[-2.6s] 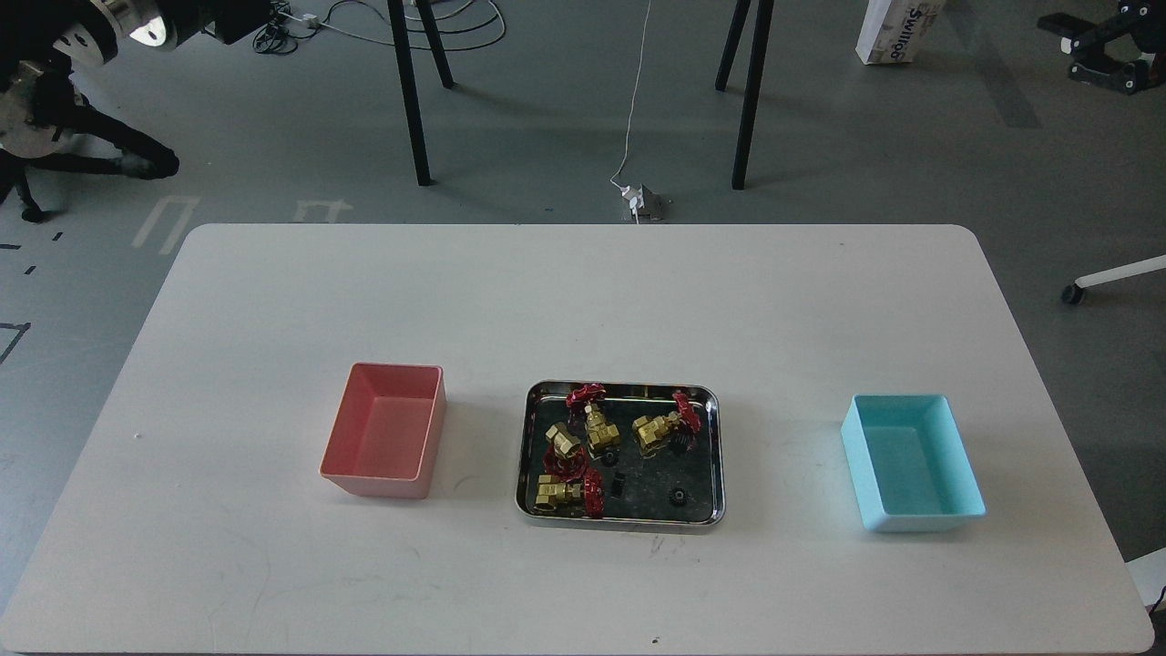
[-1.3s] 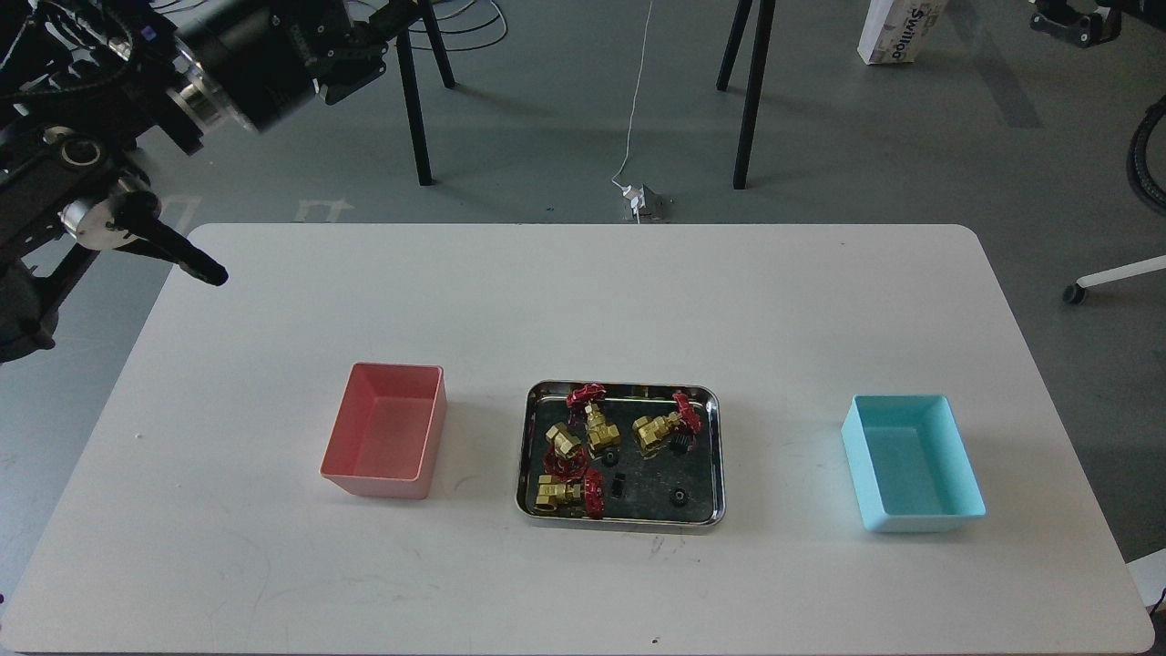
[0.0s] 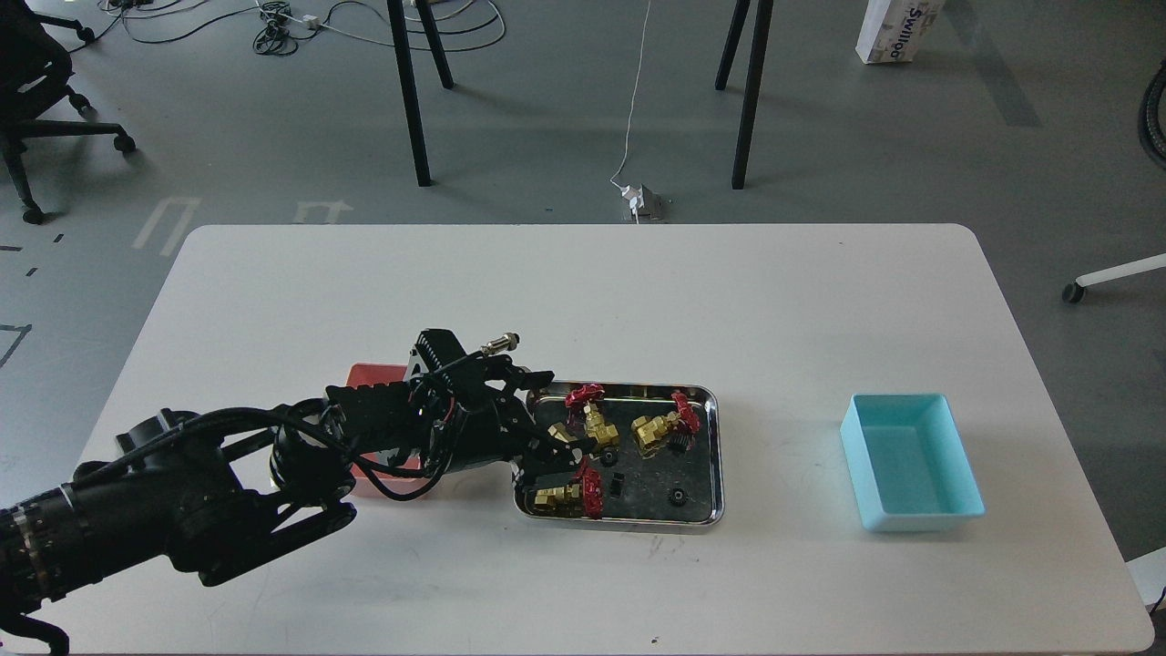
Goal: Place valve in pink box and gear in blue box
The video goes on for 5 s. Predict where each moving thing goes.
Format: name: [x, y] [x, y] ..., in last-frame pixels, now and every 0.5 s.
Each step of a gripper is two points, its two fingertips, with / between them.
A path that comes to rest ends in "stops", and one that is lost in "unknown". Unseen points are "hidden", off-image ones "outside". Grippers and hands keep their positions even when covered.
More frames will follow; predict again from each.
brass valve with red handwheel: [567, 450] [567, 449] [567, 448] [513, 430] [444, 406] [375, 383] [385, 433] [379, 454] stops
robot's left gripper: [585, 445]/[544, 386] [598, 464]/[557, 411] [581, 456]/[567, 439] [574, 425]/[569, 421] [437, 334]/[430, 330] [376, 375]/[365, 371] [392, 398]/[351, 385] [350, 206]/[289, 214] outside outside outside
robot's right gripper: outside outside outside outside outside outside outside outside [590, 373]/[652, 351] [618, 517]/[666, 464] [634, 517]/[674, 476]

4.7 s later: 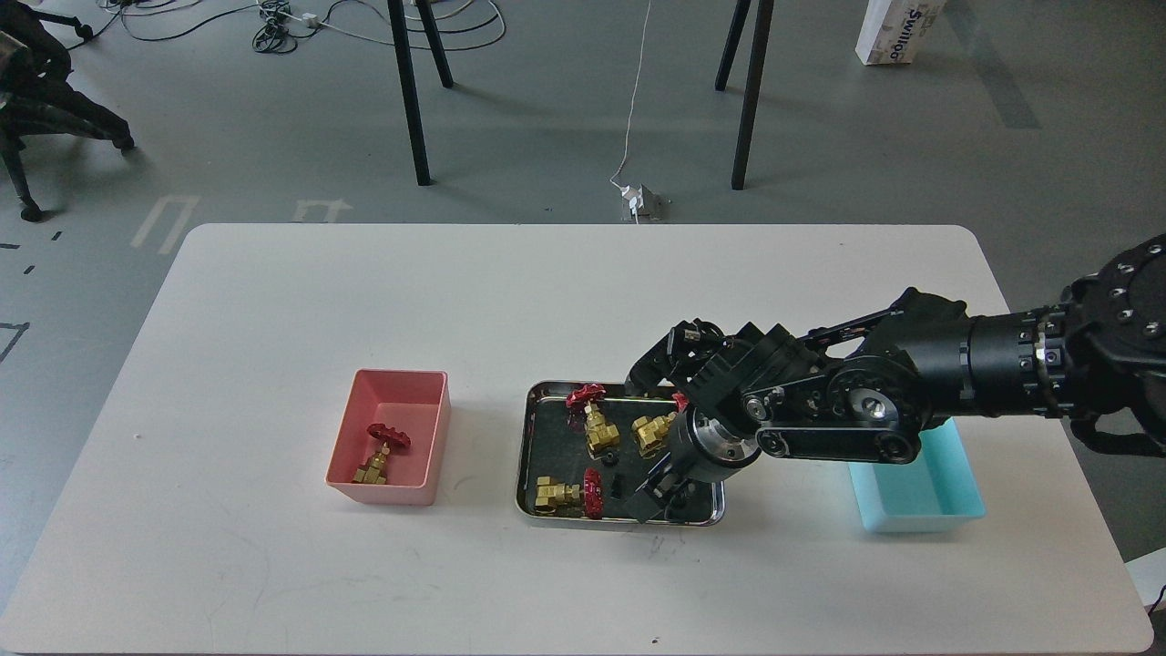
small black gear: [678, 496] hidden [670, 503] hidden hidden hidden hidden hidden [651, 482] [661, 474] [671, 484]
robot's right gripper: [635, 508]/[682, 459] [635, 521]/[674, 480] [613, 504]/[657, 467] [644, 497]/[685, 465] [650, 502]/[687, 472] [648, 509]/[675, 487] [656, 499]/[672, 486] [661, 489]/[665, 486] [657, 478]/[660, 476] [691, 395]/[694, 393] [698, 393]/[711, 387]

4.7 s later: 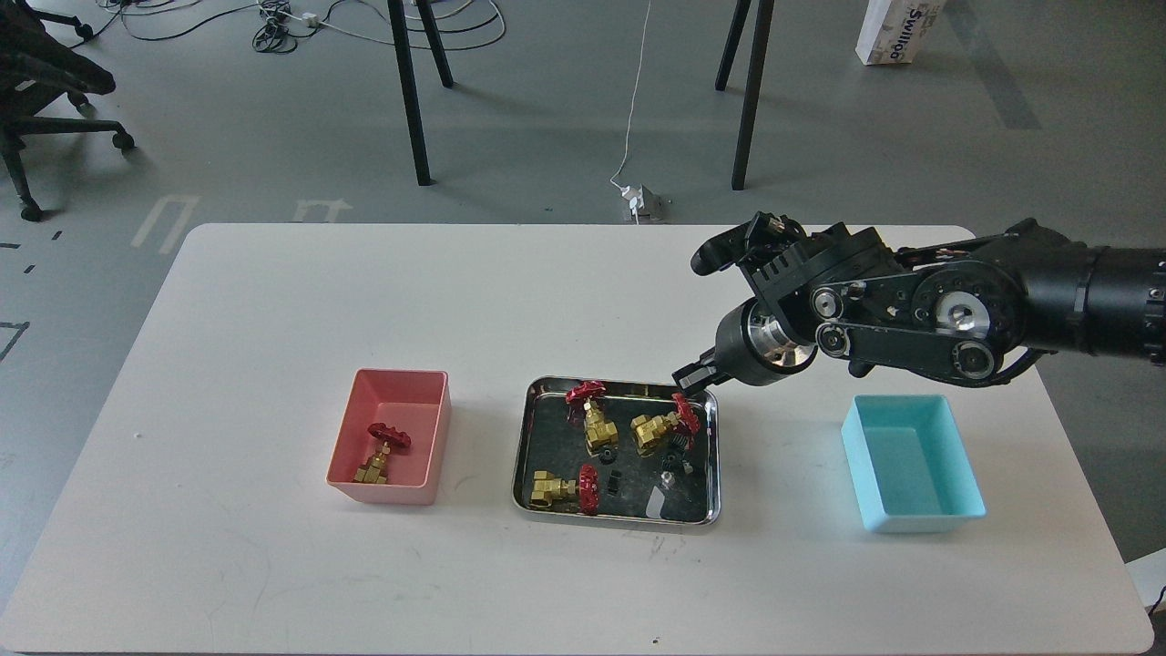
small black gear: [667, 479] [674, 488] [674, 488] [651, 492] [634, 497] [644, 499] [659, 490] [640, 488] [636, 465] [621, 430] [838, 381]
robot's right gripper: [687, 380]/[692, 377] [685, 410]/[717, 394] [651, 469]/[682, 452] [641, 486]/[672, 469] [636, 456]/[668, 440] [648, 469]/[679, 452] [665, 466]/[697, 451] [640, 477]/[671, 461] [651, 460]/[653, 459] [627, 431]/[629, 430] [822, 371]/[825, 371]

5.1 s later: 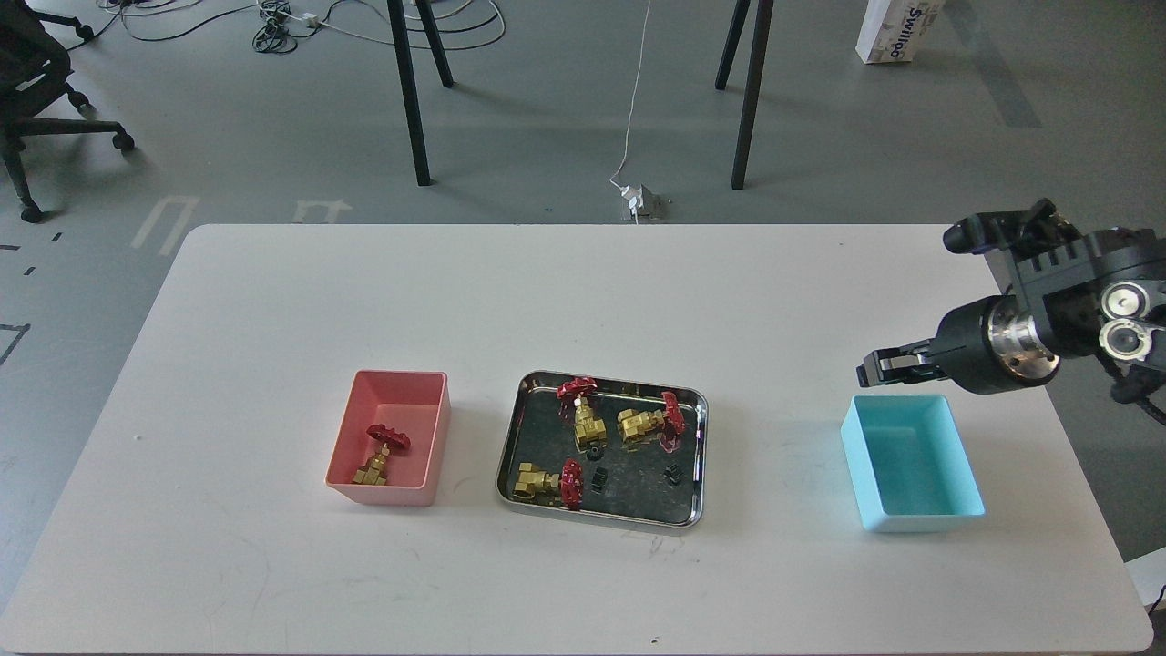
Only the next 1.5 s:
small black gear: [864, 375] [961, 433] [924, 473] [925, 490]
robot's right gripper: [857, 376]/[860, 376] [962, 424]/[990, 425] [913, 391]/[963, 392] outside

